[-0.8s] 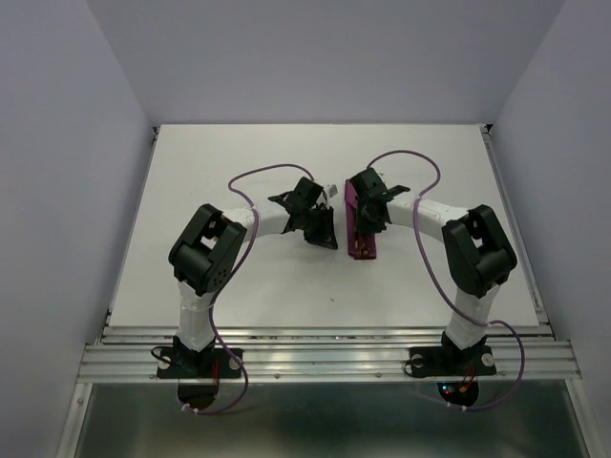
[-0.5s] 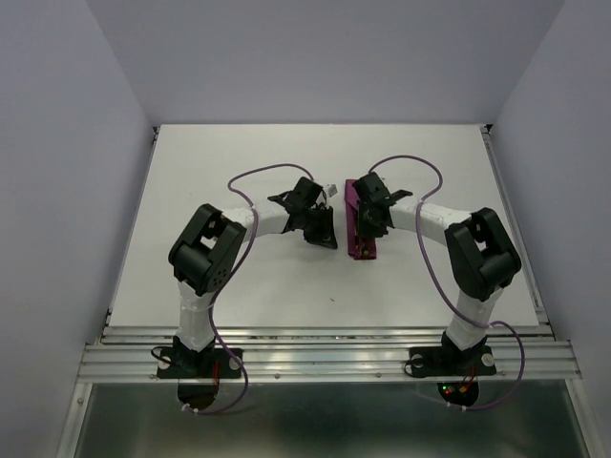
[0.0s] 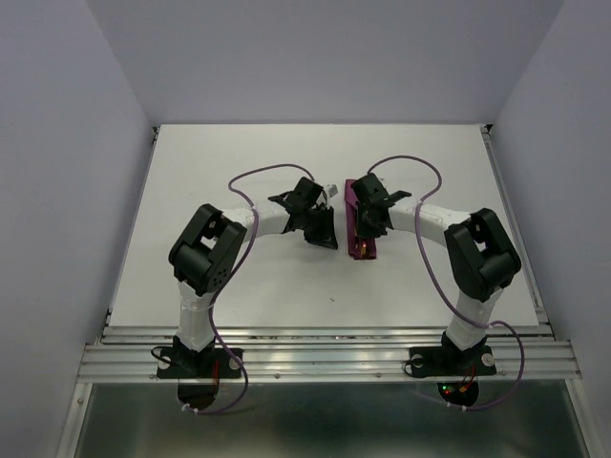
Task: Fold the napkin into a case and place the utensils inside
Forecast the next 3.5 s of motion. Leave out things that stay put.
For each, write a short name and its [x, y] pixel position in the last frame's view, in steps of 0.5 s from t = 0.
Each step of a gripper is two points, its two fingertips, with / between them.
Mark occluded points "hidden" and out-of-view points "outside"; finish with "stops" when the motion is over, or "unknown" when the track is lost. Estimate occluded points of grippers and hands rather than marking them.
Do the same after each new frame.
gold fork: [363, 235] [364, 227] stops
robot's left gripper: [337, 247]/[337, 247] [337, 247]/[337, 247] [336, 248]/[337, 248] [336, 248]/[336, 248] [335, 249]/[336, 249] [335, 249]/[336, 249] [334, 249]/[335, 249] [322, 220]/[323, 220]
robot's right gripper: [364, 236]/[364, 236] [366, 227]/[366, 227] [363, 224]/[366, 224] [365, 227]/[365, 227] [366, 226]/[366, 226] [366, 222]/[367, 222] [359, 219]/[380, 220] [429, 208]/[457, 224]

